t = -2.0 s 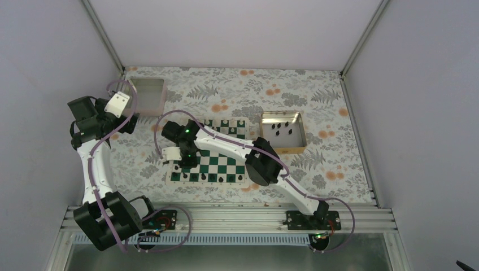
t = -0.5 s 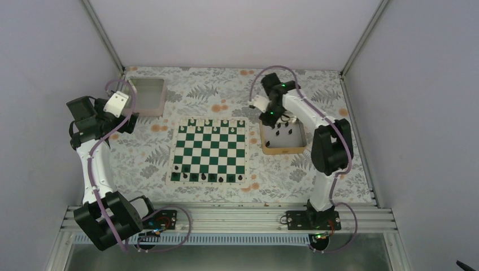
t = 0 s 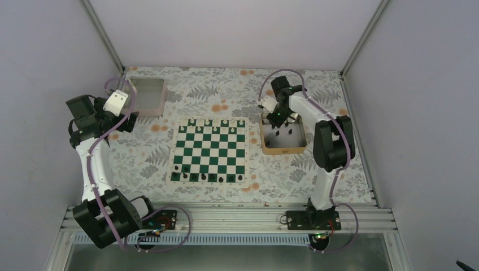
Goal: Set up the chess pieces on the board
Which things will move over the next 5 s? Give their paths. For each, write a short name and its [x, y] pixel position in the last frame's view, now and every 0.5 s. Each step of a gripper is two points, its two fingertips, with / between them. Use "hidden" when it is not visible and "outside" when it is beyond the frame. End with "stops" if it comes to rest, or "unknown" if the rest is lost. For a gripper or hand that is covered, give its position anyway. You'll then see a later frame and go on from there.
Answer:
black pawn: [273, 126] [273, 126] hidden hidden hidden hidden hidden hidden [195, 168] stops
robot's right gripper: [273, 124]/[276, 120] [273, 125]/[277, 121] [273, 125]/[274, 124] [251, 113]/[252, 112] [203, 153]/[203, 152] [195, 162]/[195, 161] [194, 167]/[194, 166] [194, 170]/[194, 164] [215, 134]/[217, 127] [277, 124]/[281, 120] [277, 130]/[281, 127]

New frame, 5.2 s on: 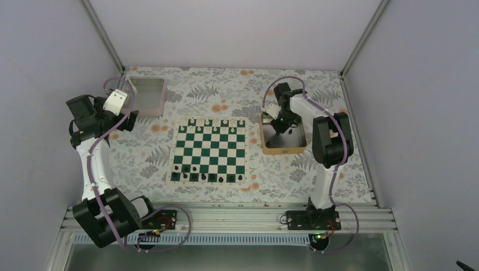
black pawn: [278, 133] hidden hidden hidden hidden hidden [204, 169] stops
robot's right gripper: [277, 132]/[280, 129] [278, 132]/[278, 131] [261, 117]/[262, 116] [213, 149]/[213, 148] [202, 159]/[202, 158] [202, 164]/[202, 163] [205, 167]/[205, 166] [203, 167]/[203, 166] [203, 168]/[203, 165] [205, 153]/[206, 146] [276, 120]/[281, 115]

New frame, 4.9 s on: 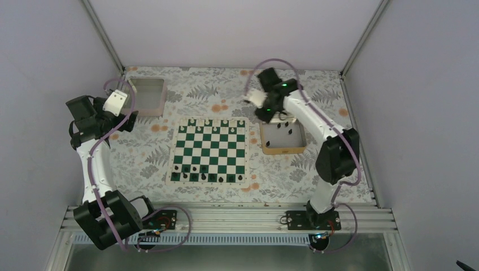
robot's right gripper: [259, 118]/[262, 113] [282, 125]/[286, 121] [279, 124]/[283, 121] [278, 124]/[280, 122] [278, 124]/[281, 122] [278, 124]/[280, 122] [277, 127]/[280, 125] [274, 123]/[275, 122] [222, 136]/[222, 134] [215, 162]/[215, 160] [212, 169]/[212, 167]

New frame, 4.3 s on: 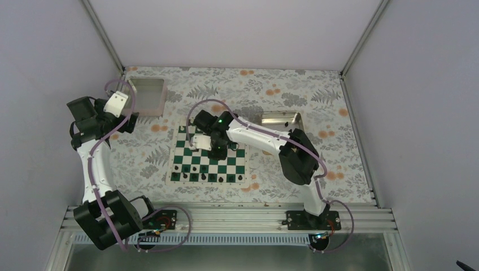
robot's right gripper: [215, 156]/[215, 154] [212, 167]/[212, 165] [212, 170]/[212, 168] [213, 170]/[213, 166] [215, 167]/[215, 162] [242, 138]/[244, 133] [285, 126]/[289, 122] [286, 125]/[291, 121] [286, 124]/[288, 121] [285, 118]/[286, 117] [235, 130]/[236, 129]

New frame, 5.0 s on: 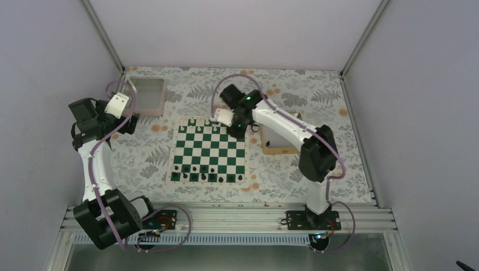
robot's right gripper: [232, 134]/[233, 133] [222, 165]/[222, 164] [221, 168]/[221, 167] [222, 169]/[222, 168] [221, 169]/[221, 167] [222, 169]/[223, 164] [269, 125]/[273, 120] [287, 131]/[292, 127] [289, 129]/[294, 126] [288, 130]/[293, 127] [290, 130]/[292, 129]

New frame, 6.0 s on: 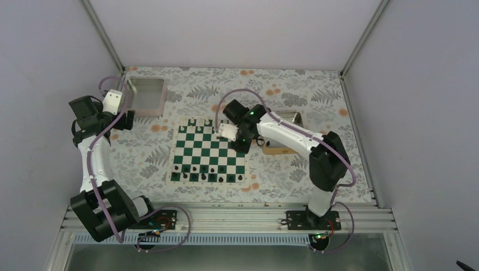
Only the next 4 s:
robot's right gripper: [236, 149]/[237, 147] [230, 164]/[231, 162] [229, 169]/[230, 167] [231, 172]/[232, 166] [258, 126]/[262, 121] [272, 133]/[276, 129] [267, 141]/[270, 136] [267, 145]/[270, 139] [268, 143]/[269, 141]

